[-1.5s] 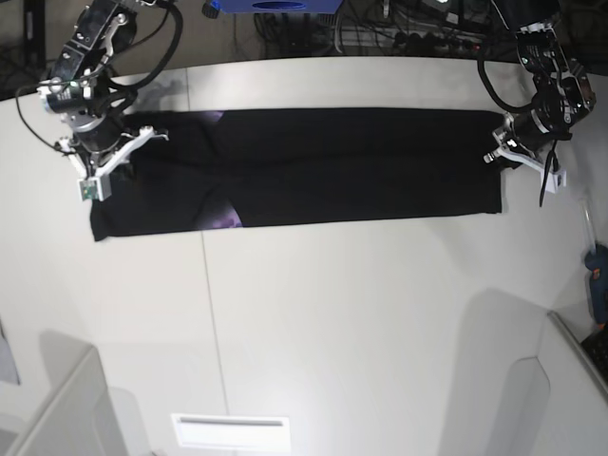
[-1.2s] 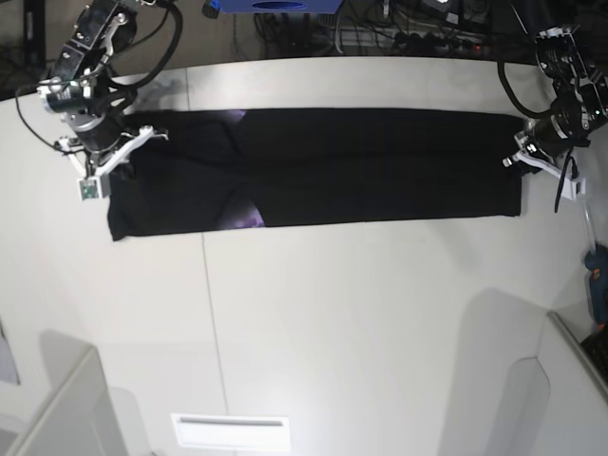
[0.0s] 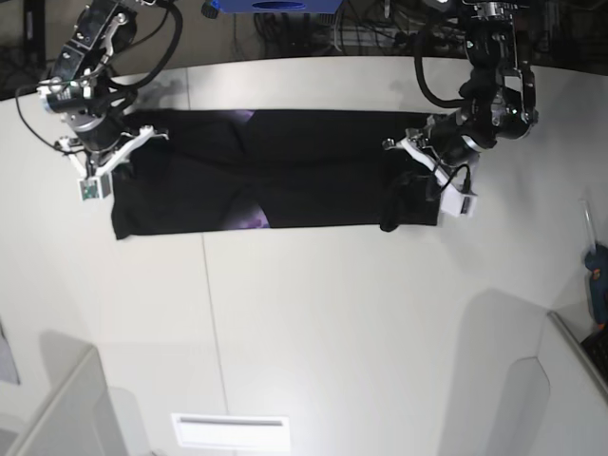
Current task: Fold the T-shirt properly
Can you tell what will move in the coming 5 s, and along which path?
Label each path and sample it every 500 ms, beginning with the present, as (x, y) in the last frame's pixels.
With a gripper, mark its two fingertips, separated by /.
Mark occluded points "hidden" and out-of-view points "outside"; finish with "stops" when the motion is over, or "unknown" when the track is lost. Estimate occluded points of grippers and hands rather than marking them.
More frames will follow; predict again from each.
black T-shirt with sun print: (275, 171) (266, 171) (257, 171) (257, 171) (257, 171) (257, 171) (256, 171) (261, 172) (297, 168) (332, 161) (339, 160)
robot's left gripper: (391, 181)/(388, 181) (330, 186)/(326, 186) (303, 184)/(299, 184) (302, 181)/(298, 180) (303, 181)/(297, 180) (317, 184)/(287, 180) (336, 175)/(336, 175) (346, 167)/(346, 167) (401, 157)/(401, 157) (438, 143)/(438, 143) (465, 154)/(465, 154)
robot's right gripper: (128, 182)/(128, 182) (128, 182)/(128, 182) (128, 182)/(128, 182) (128, 182)/(128, 182) (128, 182)/(128, 182) (128, 182)/(128, 182) (128, 182)/(128, 182) (128, 182)/(128, 182) (135, 181)/(135, 181) (157, 179)/(157, 179) (221, 175)/(195, 177)

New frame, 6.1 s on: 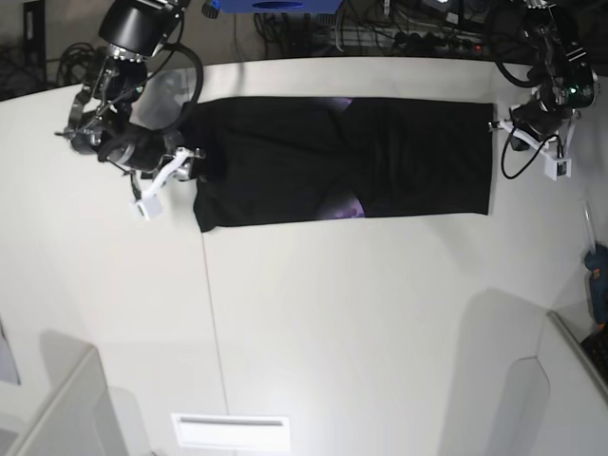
black T-shirt with sun print: (339, 160) (339, 160) (339, 160) (339, 160) (339, 160) (334, 160) (308, 164) (282, 166) (259, 173) (246, 177) (241, 178)
robot's left gripper: (512, 148)/(512, 148) (506, 147)/(505, 147) (505, 147)/(505, 147) (505, 147)/(504, 147) (506, 145)/(506, 145) (497, 147)/(497, 147) (453, 153)/(453, 153) (434, 152)/(434, 152) (392, 162)/(392, 162) (348, 168)/(348, 168) (339, 176)/(339, 176)
robot's right gripper: (213, 181)/(192, 178) (201, 177)/(179, 175) (213, 174)/(192, 172) (222, 172)/(200, 170) (229, 173)/(211, 171) (219, 169)/(209, 168) (181, 176)/(179, 176) (152, 183)/(149, 183) (147, 203)/(144, 203) (177, 199)/(174, 198) (197, 201)/(194, 201)

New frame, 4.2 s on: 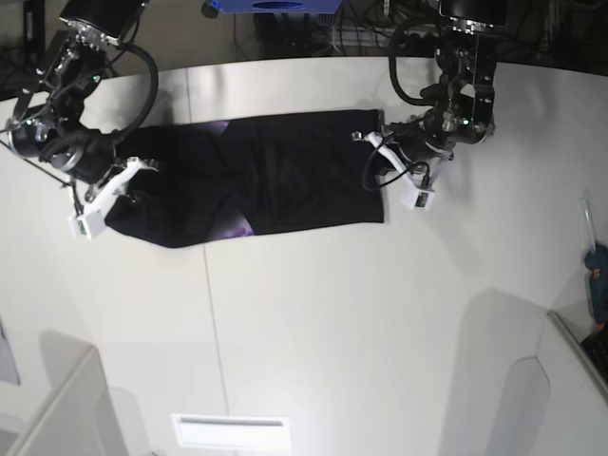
black T-shirt with sun print: (249, 177) (244, 178) (239, 179) (235, 179) (240, 179) (244, 178) (247, 178) (253, 176) (254, 176) stops
robot's left gripper: (369, 166)/(369, 166) (343, 169)/(343, 169) (326, 176)/(326, 176) (305, 171)/(305, 171) (300, 169)/(300, 169) (326, 170)/(326, 170) (391, 139)/(391, 139) (459, 142)/(459, 142) (460, 140)/(460, 140) (463, 141)/(463, 141) (525, 132)/(525, 132)
robot's right gripper: (151, 203)/(148, 203) (186, 200)/(183, 200) (195, 204)/(193, 204) (184, 216)/(181, 215) (224, 202)/(222, 202) (247, 206)/(244, 206) (264, 203)/(261, 203) (285, 192)/(282, 192) (285, 185)/(283, 184) (290, 187)/(273, 182) (327, 188)/(308, 185)

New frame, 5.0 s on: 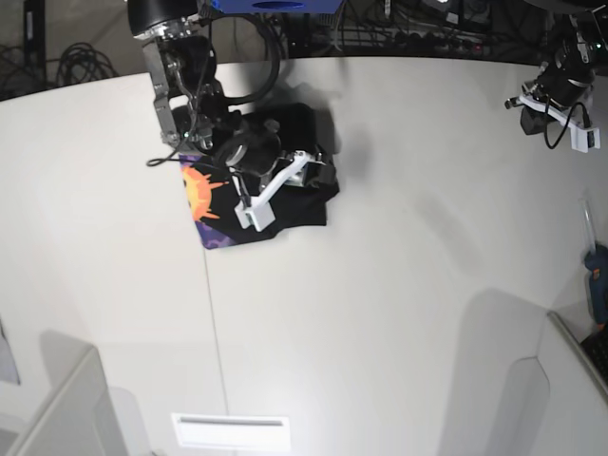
robot's left gripper: (525, 132)/(525, 132) (525, 120)/(525, 120) (525, 120)/(525, 120) (526, 121)/(525, 121) (525, 121)/(525, 121) (524, 122)/(523, 122) (519, 128)/(518, 128) (472, 146)/(472, 146) (401, 184)/(367, 178) (356, 176)/(319, 173) (342, 184)/(308, 184)
robot's right gripper: (327, 188)/(308, 185) (374, 196)/(354, 200) (281, 216)/(281, 216) (235, 201)/(235, 201) (285, 210)/(285, 210) (313, 218)/(312, 218) (333, 192)/(333, 192) (324, 189)/(324, 189) (230, 195)/(230, 195) (162, 198)/(162, 198) (160, 199)/(160, 199)

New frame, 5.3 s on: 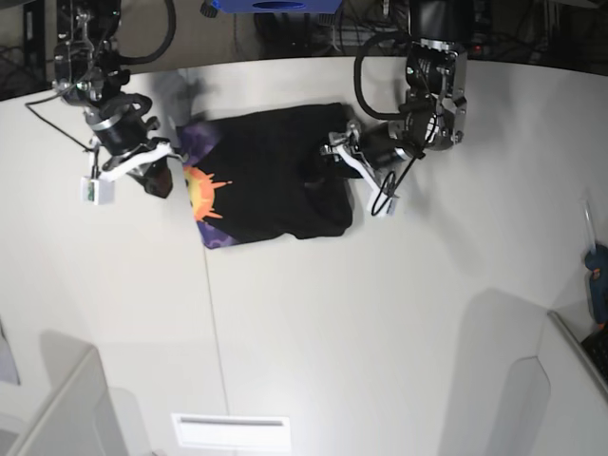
black T-shirt with sun print: (268, 174) (278, 171) (288, 155) (295, 158) (302, 161) (303, 164) (294, 166) stops
robot's left gripper: (321, 175)/(307, 175) (324, 176)/(319, 175) (334, 176)/(330, 173) (324, 188)/(321, 184) (324, 203)/(324, 197) (308, 202)/(309, 196) (297, 202)/(298, 196) (293, 200)/(294, 194) (292, 200)/(293, 194) (291, 204)/(293, 195) (281, 239)/(290, 197)
robot's right gripper: (160, 201)/(160, 201) (160, 199)/(160, 199) (138, 180)/(138, 180) (144, 136)/(144, 136) (159, 125)/(159, 125) (161, 125)/(160, 125) (151, 124)/(151, 124) (151, 121)/(151, 121) (151, 121)/(151, 120) (152, 120)/(151, 120) (153, 116)/(153, 116)

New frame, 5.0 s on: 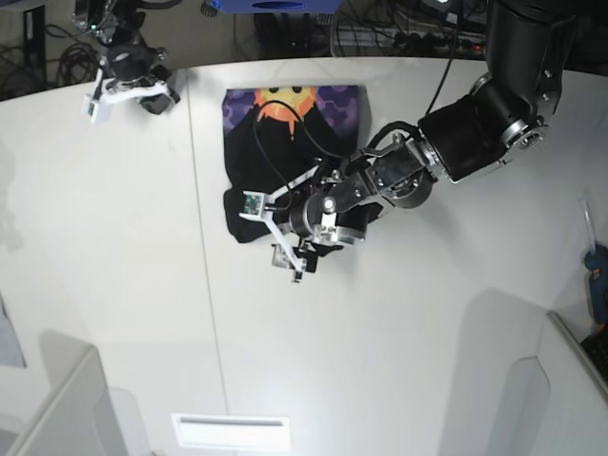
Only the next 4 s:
robot's left gripper: (281, 239)/(290, 197) (275, 280)/(277, 233) (346, 290)/(340, 278) (400, 211)/(400, 211) (415, 120)/(414, 119) (419, 36)/(419, 36) outside outside outside
robot's right gripper: (153, 116)/(153, 116) (152, 116)/(152, 116) (124, 118)/(124, 118) (125, 108)/(125, 108) (112, 57)/(111, 57) (153, 0)/(153, 0) outside outside outside

